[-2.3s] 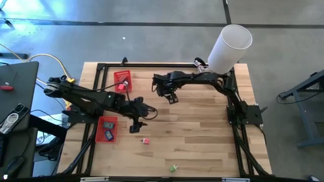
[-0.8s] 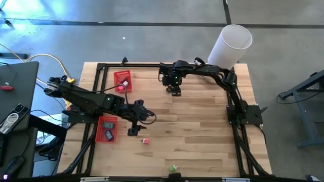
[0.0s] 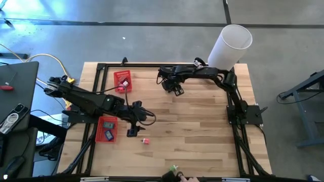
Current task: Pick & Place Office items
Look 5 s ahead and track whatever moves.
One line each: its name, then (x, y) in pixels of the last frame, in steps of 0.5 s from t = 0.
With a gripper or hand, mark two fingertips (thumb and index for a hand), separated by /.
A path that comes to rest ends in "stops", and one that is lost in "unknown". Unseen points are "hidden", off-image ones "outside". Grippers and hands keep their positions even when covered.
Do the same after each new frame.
human hand: (180, 181)/(180, 175) (180, 181)/(180, 176) (180, 181)/(179, 176) (178, 181)/(174, 172) (179, 181)/(175, 172) (179, 180)/(175, 173) (179, 181)/(175, 173) (179, 181)/(174, 173) outside outside outside
robot's left gripper: (147, 118)/(146, 128) (146, 118)/(145, 129) (146, 118)/(145, 129) (146, 118)/(145, 129) (146, 118)/(144, 129) (146, 118)/(145, 129) (146, 118)/(144, 129) (147, 118)/(145, 128) (147, 116)/(146, 126) (156, 99)/(157, 109) (160, 89)/(163, 97)
robot's right gripper: (174, 87)/(172, 82) (176, 89)/(174, 84) (176, 91)/(174, 85) (175, 91)/(169, 83) (178, 90)/(172, 83) (177, 91)/(170, 84) (176, 92)/(170, 84) (176, 91)/(170, 84) (182, 92)/(179, 81) (191, 102)/(193, 92) (195, 111)/(200, 100)

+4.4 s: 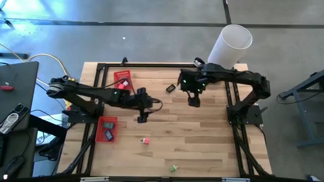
small black digital clock: (171, 88) (171, 88) (171, 88) (171, 88) (171, 88) (171, 88) (170, 89) (165, 95) (159, 99) (157, 111) (158, 118)
robot's left gripper: (153, 101)/(153, 111) (159, 90)/(162, 99) (163, 89)/(167, 96) (164, 90)/(168, 97) (167, 87)/(172, 94) (165, 87)/(169, 92) (165, 89)/(168, 92) (164, 92)/(165, 96) (158, 98)/(160, 102) (158, 109)/(158, 114) (159, 118)/(159, 124)
robot's right gripper: (189, 100)/(191, 90) (196, 109)/(200, 98) (186, 119)/(190, 109) (182, 122)/(185, 111) (182, 122)/(185, 111) (183, 125)/(185, 113) (182, 125)/(185, 113) (182, 125)/(185, 113) (181, 131)/(182, 119) (176, 104)/(184, 95) (167, 127)/(168, 114)

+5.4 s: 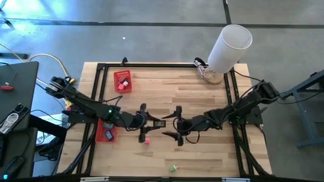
small black digital clock: (159, 124) (159, 124) (159, 124) (159, 123) (161, 121) (160, 121) (159, 120) (159, 121) (158, 121) (157, 120) (154, 113)
robot's left gripper: (160, 121)/(160, 127) (160, 122)/(160, 128) (160, 121)/(160, 127) (160, 121)/(160, 127) (160, 118)/(160, 130) (156, 118)/(157, 129) (155, 118)/(156, 127) (157, 116)/(158, 124) (157, 117)/(159, 122) (157, 119)/(158, 121) (153, 113)/(154, 114)
robot's right gripper: (162, 131)/(162, 117) (162, 129)/(162, 119) (162, 127)/(162, 119) (162, 127)/(162, 120) (162, 125)/(162, 119) (165, 121)/(167, 116) (161, 123)/(162, 118) (159, 124)/(160, 119) (160, 125)/(160, 119) (160, 128)/(161, 121) (162, 130)/(163, 122)

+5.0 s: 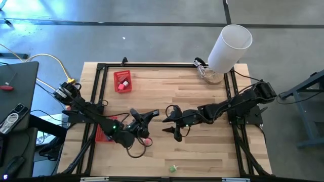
small black digital clock: (154, 113) (142, 114) (132, 114) hidden hidden hidden hidden hidden hidden hidden hidden
robot's left gripper: (153, 113)/(154, 114) (151, 119)/(151, 121) (128, 115)/(129, 117) (108, 119)/(109, 120) (104, 126)/(105, 128) (104, 127)/(105, 130) (104, 128)/(105, 130) (103, 128)/(105, 130) (103, 129)/(104, 131) (101, 128)/(105, 133) (99, 128)/(102, 133)

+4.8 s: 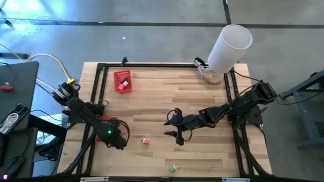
robot's left gripper: (100, 129)/(104, 134) (103, 128)/(107, 134) (128, 131)/(128, 138) (141, 137)/(140, 144) (146, 138)/(144, 144) (145, 138)/(143, 144) (146, 138)/(144, 144) (147, 139)/(145, 145) (147, 140)/(145, 146) (147, 143)/(145, 147) (145, 144)/(144, 148)
robot's right gripper: (164, 133)/(164, 125) (164, 133)/(164, 125) (166, 138)/(165, 129) (167, 140)/(166, 132) (168, 141)/(167, 133) (168, 143)/(167, 134) stops

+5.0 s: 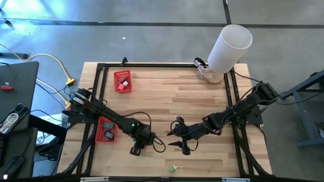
small pink and white stamp: hidden hidden (148, 123) (149, 116) (150, 111) (154, 110) (156, 109) (158, 109) (158, 108) (158, 110) (158, 112)
robot's left gripper: (145, 144)/(144, 148) (148, 131)/(147, 135) (151, 120)/(150, 124) (149, 112)/(151, 115) (151, 107)/(153, 111) (155, 105)/(156, 109) (158, 106)/(159, 110) (159, 105)/(160, 109) (159, 105)/(160, 109) (159, 108)/(161, 113) (159, 110)/(161, 116)
robot's right gripper: (168, 144)/(167, 136) (168, 143)/(168, 135) (165, 137)/(166, 130) (163, 130)/(165, 123) (160, 122)/(163, 113) (158, 113)/(162, 106) (154, 112)/(158, 105) (154, 113)/(158, 106) (155, 111)/(157, 108) (156, 112)/(157, 109) (156, 114)/(157, 111)

